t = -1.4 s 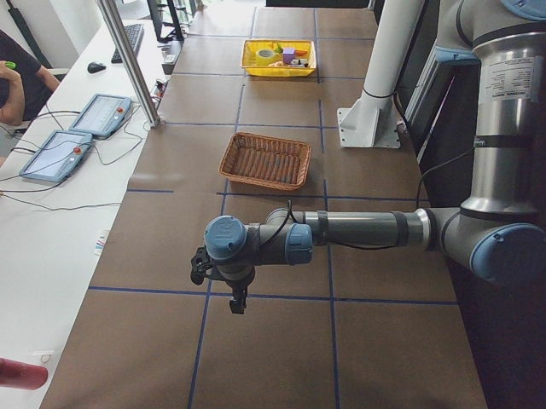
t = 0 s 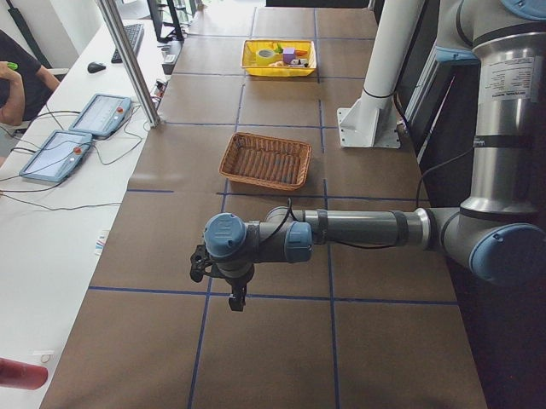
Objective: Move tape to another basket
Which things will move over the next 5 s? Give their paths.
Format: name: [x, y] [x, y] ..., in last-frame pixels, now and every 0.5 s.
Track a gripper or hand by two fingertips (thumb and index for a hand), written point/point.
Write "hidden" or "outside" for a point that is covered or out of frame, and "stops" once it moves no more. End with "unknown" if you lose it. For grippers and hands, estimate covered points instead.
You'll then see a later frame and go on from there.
yellow tape roll: [265, 57] [265, 57] [265, 57] [265, 57] [265, 57] [265, 57] [265, 57] [265, 57] [264, 56] [260, 54] [256, 51]
robot's right gripper: outside [260, 10]/[261, 5] [261, 31]/[261, 24] [262, 43]/[262, 36] [264, 49]/[263, 41] [265, 54]/[264, 46] [264, 56]/[264, 48] [265, 56]/[264, 50] [264, 56]/[264, 54] [260, 49]/[260, 47] [256, 39]/[256, 38]

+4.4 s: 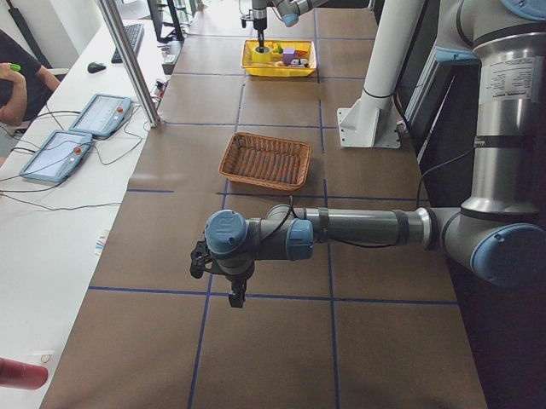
yellow tape roll: [261, 55] [257, 52] [252, 49] [252, 47] [256, 46] [262, 43] [275, 45] [291, 50] [302, 53] [308, 55] [312, 57]
robot's left gripper: [243, 299]/[248, 268] [242, 298]/[248, 266] [238, 285]/[245, 254] [237, 246]/[244, 217] [245, 202]/[249, 176] [255, 163]/[253, 137] [269, 130]/[263, 105] [283, 93]/[273, 70] [294, 77]/[283, 56] [302, 69]/[290, 49] [309, 65]/[297, 45]
robot's right gripper: [262, 52]/[261, 50] [257, 41]/[257, 40] [252, 44]/[252, 43] [253, 51]/[254, 51] [258, 50]/[259, 51] [262, 48]/[263, 50] [274, 52]/[275, 54] [294, 59]/[295, 62] [303, 61]/[304, 64] [312, 65]/[313, 69] [317, 67]/[318, 71]

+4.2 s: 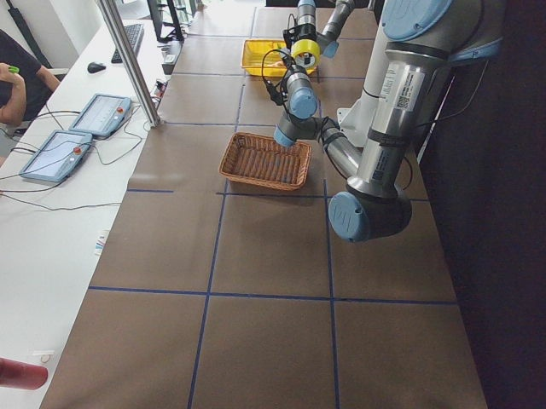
yellow tape roll: [305, 54] [310, 56] [314, 58] [319, 59] [320, 61] [321, 61] [320, 61] [319, 61] [306, 74] [292, 88] [282, 104]
robot's left gripper: [297, 71]/[286, 51] [305, 67]/[293, 47] [311, 63]/[300, 44] [316, 61]/[304, 42] [317, 61]/[305, 43] [315, 59]/[306, 45] [312, 53]/[310, 49] [313, 52]/[310, 48] [304, 55]/[302, 50] [285, 75]/[283, 70] [275, 101]/[273, 96]
robot's right gripper: [307, 63]/[307, 66] [315, 66]/[316, 70] [318, 68]/[318, 71] [319, 70]/[320, 73] [321, 71]/[322, 74] [321, 70]/[323, 74] [318, 61]/[323, 77] [318, 61]/[322, 77] [316, 61]/[321, 76] [298, 58]/[301, 72] [274, 54]/[279, 63]

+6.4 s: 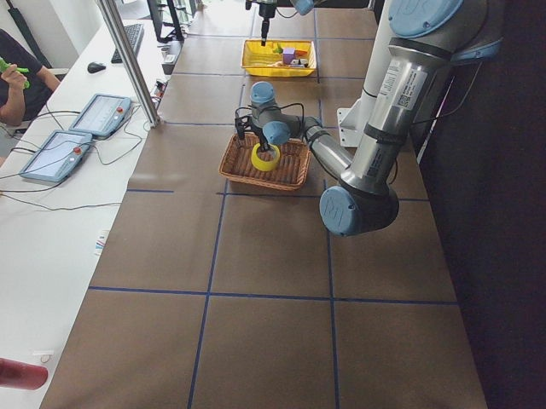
robot's left gripper: [265, 151]/[264, 147] [264, 158]/[262, 145] [269, 153]/[269, 136] [261, 166]/[264, 148] [240, 214]/[247, 192] [228, 290]/[238, 261] [234, 314]/[243, 283] [233, 317]/[241, 285] [227, 305]/[236, 274] stops
robot's right gripper: [263, 45]/[264, 40] [266, 37]/[264, 30] [266, 24]/[262, 17] [271, 11]/[268, 5] [271, 8]/[269, 2] [274, 9]/[273, 3] [274, 3]/outside stops

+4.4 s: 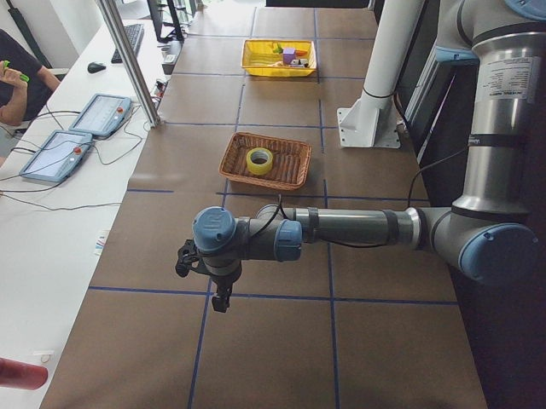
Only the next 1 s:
human hand: [4, 63]/[21, 76] [10, 63]/[24, 77] [15, 64]/[26, 78]

